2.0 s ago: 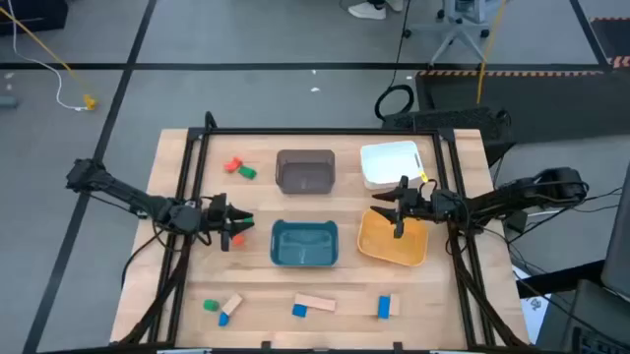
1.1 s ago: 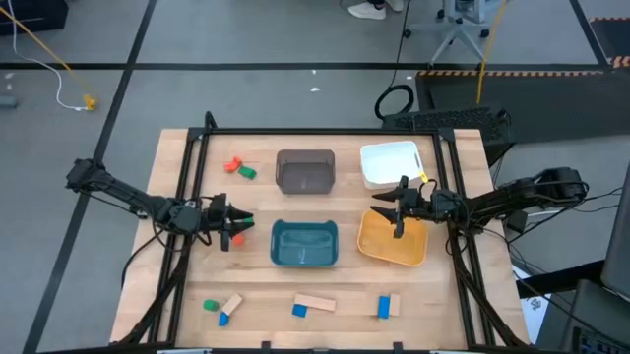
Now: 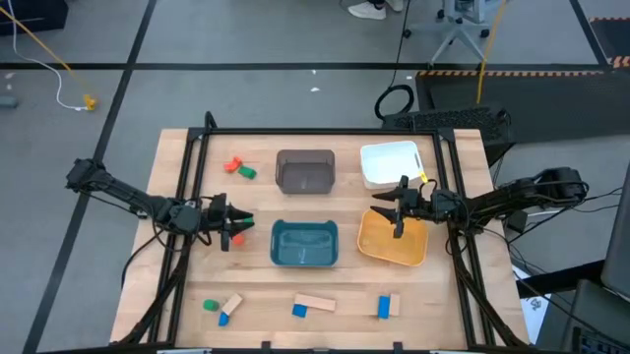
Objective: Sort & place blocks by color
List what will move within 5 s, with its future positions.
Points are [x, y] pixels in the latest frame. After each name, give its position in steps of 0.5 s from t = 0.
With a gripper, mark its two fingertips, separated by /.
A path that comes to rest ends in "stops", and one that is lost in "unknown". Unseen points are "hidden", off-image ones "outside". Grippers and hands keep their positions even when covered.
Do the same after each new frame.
robot's right gripper: [371, 207]/[372, 197] [371, 204]/[373, 194] [371, 203]/[373, 195] [374, 200]/[374, 193] [357, 212]/[355, 203] [358, 247]/[355, 238] [370, 302]/[365, 290] [376, 319]/[377, 309] [384, 319]/[390, 316] [396, 310]/[405, 309] [396, 289]/[405, 284]

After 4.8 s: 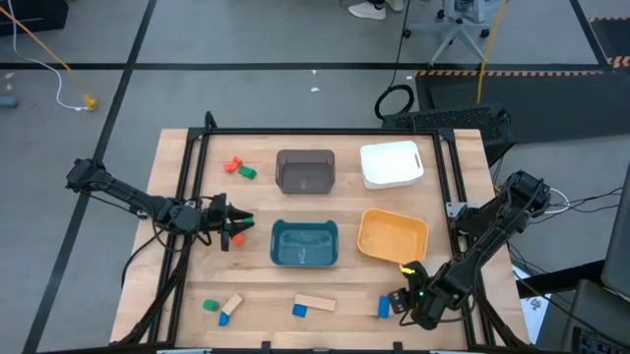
robot's right gripper: [399, 300]/[408, 297] [390, 293]/[401, 283] [388, 297]/[402, 293] [388, 293]/[404, 294] [397, 305]/[414, 306] [413, 306]/[428, 300] [413, 330]/[419, 314] [418, 339]/[421, 322] [417, 342]/[417, 324] [414, 336]/[413, 319] [411, 330]/[411, 322]

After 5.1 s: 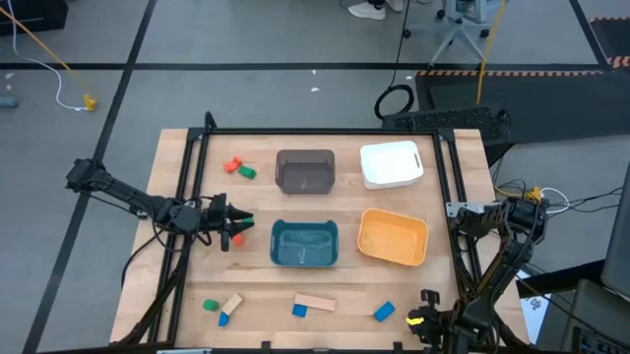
short wooden block: hidden [387, 296] [385, 198] [404, 151] hidden hidden [394, 168] stops
robot's right gripper: [410, 332]/[410, 324] [383, 298]/[384, 289] [382, 198]/[388, 191] [402, 149]/[410, 146] [387, 148]/[393, 145] [390, 159]/[397, 156] [390, 164]/[399, 160] [376, 165]/[384, 158] [375, 240]/[369, 227] [373, 286]/[367, 271] [376, 297]/[371, 282]

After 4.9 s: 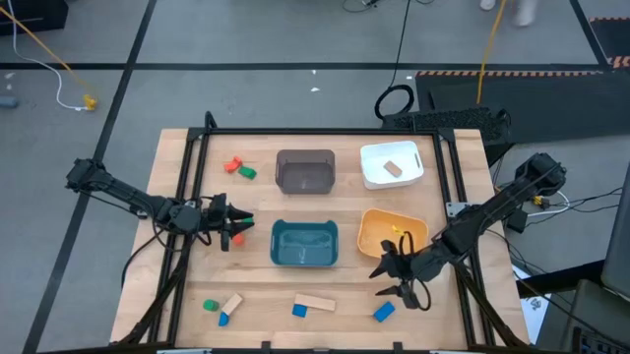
blue rectangular block: [384, 312] [384, 312] [384, 312] [384, 312] [384, 312] [384, 312] [384, 315] [383, 256] [390, 228] stops
robot's right gripper: [375, 294]/[370, 278] [378, 319]/[372, 303] [387, 320]/[383, 303] [397, 315]/[388, 300] [390, 314]/[381, 300] [384, 317]/[379, 307] [383, 321]/[380, 313] [380, 258]/[381, 250] [385, 231]/[388, 224] [385, 229]/[389, 222] [380, 227]/[387, 217]

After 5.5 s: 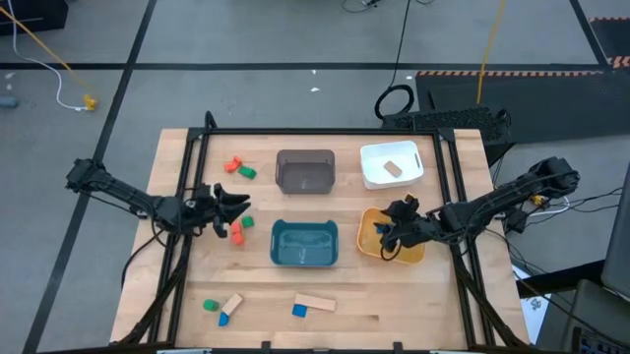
robot's left gripper: [250, 197]/[251, 204] [247, 190]/[249, 197] [241, 179]/[245, 185] [238, 174]/[242, 178] [247, 183]/[249, 189] [261, 200]/[264, 208] [260, 241]/[263, 249] [230, 232]/[235, 239] [235, 230]/[241, 237] [237, 223]/[244, 229] [257, 227]/[262, 232]
robot's right gripper: [373, 222]/[380, 212] [367, 220]/[372, 209] [370, 214]/[375, 202] [369, 214]/[373, 201] [369, 211]/[374, 198] [373, 205]/[378, 192] stops

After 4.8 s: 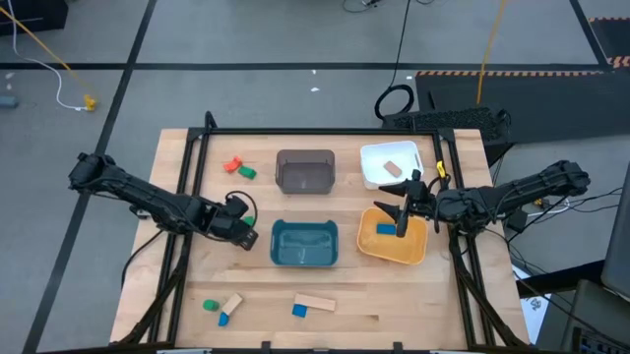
red cube: hidden hidden hidden [219, 278] [214, 287] stops
robot's left gripper: [247, 225]/[253, 230] [260, 229]/[265, 235] [246, 228]/[258, 243] [238, 235]/[251, 249] [231, 225]/[246, 239] [228, 223]/[241, 239] [232, 223]/[241, 234] [237, 225]/[244, 231] [235, 224]/[245, 234] [238, 216]/[248, 229] [241, 222]/[246, 228]

